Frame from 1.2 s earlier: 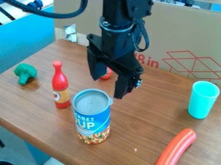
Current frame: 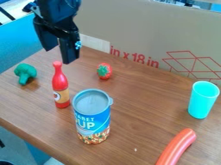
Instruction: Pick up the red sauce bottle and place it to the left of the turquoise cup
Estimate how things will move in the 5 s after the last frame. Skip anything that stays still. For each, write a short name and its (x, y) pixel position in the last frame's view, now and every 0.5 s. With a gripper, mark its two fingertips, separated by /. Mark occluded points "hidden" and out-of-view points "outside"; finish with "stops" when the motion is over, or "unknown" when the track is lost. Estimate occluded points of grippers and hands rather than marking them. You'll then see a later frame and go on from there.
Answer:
red sauce bottle: (60, 88) (60, 88) (60, 88) (60, 88) (60, 88) (60, 88) (60, 87) (80, 65) (126, 66) (165, 76) (169, 80)
black robot gripper: (50, 49)/(67, 63) (50, 54)/(66, 66) (50, 59)/(66, 70) (50, 63)/(65, 73) (51, 68)/(64, 76) (51, 72)/(62, 79) (51, 73)/(59, 77) (73, 51)/(79, 55) (120, 54)/(126, 57) (159, 63)/(167, 67) (157, 64)/(170, 68)

